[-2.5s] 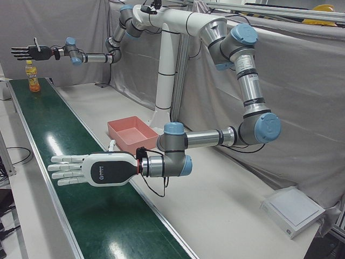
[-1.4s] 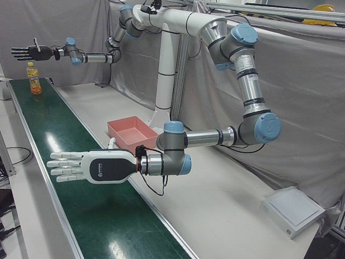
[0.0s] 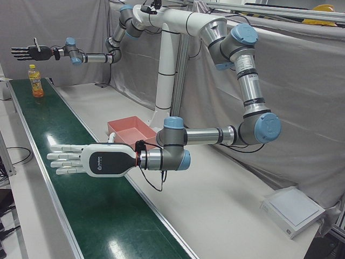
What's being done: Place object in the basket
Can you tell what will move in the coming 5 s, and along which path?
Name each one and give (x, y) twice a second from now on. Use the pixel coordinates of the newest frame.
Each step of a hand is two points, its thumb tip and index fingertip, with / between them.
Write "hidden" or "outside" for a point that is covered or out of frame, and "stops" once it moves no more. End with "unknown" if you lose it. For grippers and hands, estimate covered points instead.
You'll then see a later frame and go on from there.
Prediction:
orange drink bottle with yellow cap: (36, 81) (36, 82) (37, 83) (38, 85) (38, 86) (39, 87) (40, 88) (41, 89) (41, 90) (42, 91) (43, 92)

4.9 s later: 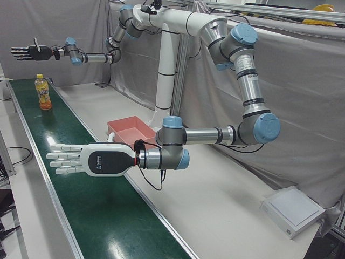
orange drink bottle with yellow cap: (43, 92) (44, 94) (45, 95) (46, 96) (47, 98) (48, 99) (49, 100) (49, 102) (50, 104) (52, 106) (53, 107)
right robot hand: (113, 133)/(51, 147) (113, 133)/(51, 147) (113, 132)/(51, 146) (113, 134)/(51, 149) (113, 136)/(52, 154) (113, 138)/(54, 159) (113, 140)/(53, 161) stops

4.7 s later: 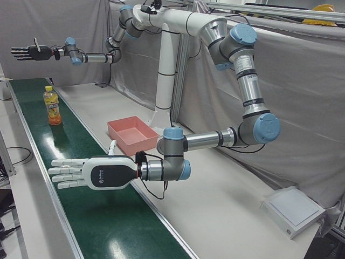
orange drink bottle with yellow cap: (52, 106) (53, 108) (55, 109) (56, 111) (57, 112) (58, 114) (59, 116) (60, 118) (61, 120) (63, 122) (64, 124)
right robot hand: (114, 141)/(52, 163) (113, 141)/(51, 162) (112, 140)/(50, 160) (106, 136)/(46, 155) (101, 132)/(42, 150) (95, 128)/(38, 145) (93, 126)/(36, 140) (90, 123)/(35, 135) (89, 119)/(36, 130) (88, 117)/(36, 125) (86, 114)/(36, 121)

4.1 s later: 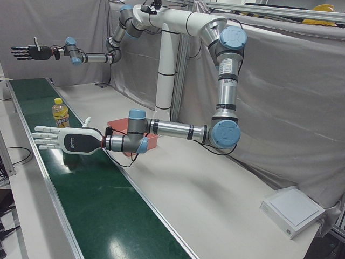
orange drink bottle with yellow cap: (61, 120) (63, 122) (64, 124) (66, 125) (72, 120) (78, 115) (86, 109) (105, 101) (113, 102) (119, 104) (124, 106)
right robot hand: (89, 118)/(36, 128) (87, 116)/(36, 124) (86, 114)/(36, 120) (84, 112)/(37, 116) (87, 109)/(49, 111) (89, 105)/(61, 106) (95, 101)/(74, 101) (113, 94)/(95, 92) (121, 95)/(104, 94) (129, 96)/(109, 97) (138, 95)/(112, 99)

